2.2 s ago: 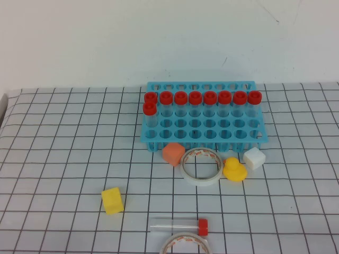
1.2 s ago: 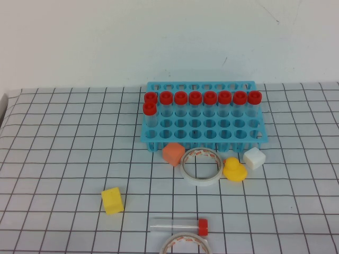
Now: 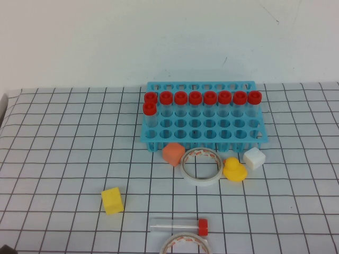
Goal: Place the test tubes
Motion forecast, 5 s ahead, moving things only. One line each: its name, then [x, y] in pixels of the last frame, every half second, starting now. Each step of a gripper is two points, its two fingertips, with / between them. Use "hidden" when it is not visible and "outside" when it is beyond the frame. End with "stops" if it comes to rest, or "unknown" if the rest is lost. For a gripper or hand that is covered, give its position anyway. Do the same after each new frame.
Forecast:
clear test tube with red cap: [179, 226] [179, 226] [179, 226] [179, 226] [179, 226] [179, 226] [178, 225] [190, 210] [210, 188] [231, 166] [247, 150]
left gripper: [15, 252]/[6, 246] [38, 252]/[29, 245] [74, 234]/[74, 222] [111, 216]/[119, 200] [145, 220]/[151, 199] [156, 233]/[159, 211] [154, 232]/[158, 217] [171, 222]/[171, 210] [199, 212]/[193, 197] [226, 199]/[214, 182] [244, 183]/[230, 165]

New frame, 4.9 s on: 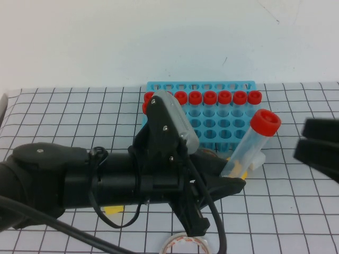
clear test tube with red cap: [247, 150] [245, 150] [246, 149] [256, 137] [270, 121] [265, 124] [262, 126] [264, 125] [248, 119] [206, 111] [174, 103]
left gripper: [244, 183]/[230, 165] [245, 183]/[230, 165] [244, 183]/[230, 165] [213, 175]/[201, 157] [125, 178]/[117, 165] [54, 216]/[47, 209] [44, 243]/[38, 236] outside outside outside outside
right gripper: [296, 149]/[304, 128] [245, 137]/[253, 113] [228, 136]/[236, 120] [238, 125]/[248, 110] [250, 111]/[263, 96] [244, 115]/[257, 100] [242, 117]/[255, 103] [244, 116]/[256, 101] [228, 108]/[241, 95] [189, 100]/[198, 90] [163, 98]/[159, 86]

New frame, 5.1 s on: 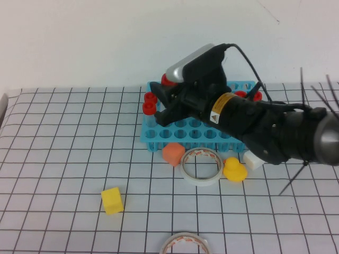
clear test tube with red cap: [168, 101] [165, 108] [164, 110] [165, 109] [166, 108] [166, 107] [167, 110] [167, 113] [167, 115] stops
right gripper: [157, 97]/[151, 85] [151, 106]/[145, 93] [151, 109]/[147, 97] [153, 108]/[149, 97] [156, 108]/[152, 98] [156, 108]/[152, 97] [157, 109]/[152, 98] [165, 110]/[162, 98] [205, 107]/[211, 97] [238, 105]/[250, 97] outside

